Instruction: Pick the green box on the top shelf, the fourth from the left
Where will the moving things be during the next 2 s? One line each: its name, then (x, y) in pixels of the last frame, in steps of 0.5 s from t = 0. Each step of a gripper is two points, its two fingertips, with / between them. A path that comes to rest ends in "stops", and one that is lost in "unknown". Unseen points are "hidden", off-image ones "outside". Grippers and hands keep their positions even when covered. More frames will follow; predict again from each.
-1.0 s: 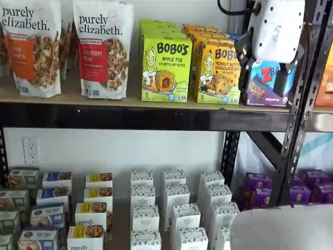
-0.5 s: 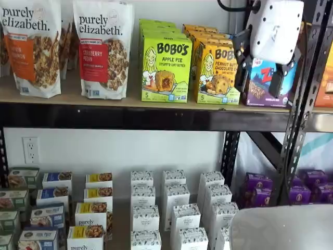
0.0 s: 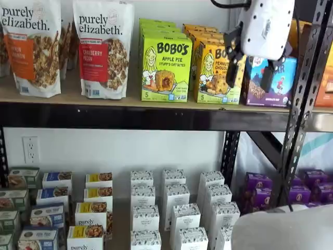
white gripper with black fingers: (230, 86)/(265, 91) (211, 77)/(245, 81) (194, 67)/(228, 72) (186, 58)/(219, 63) (177, 50)/(210, 54)

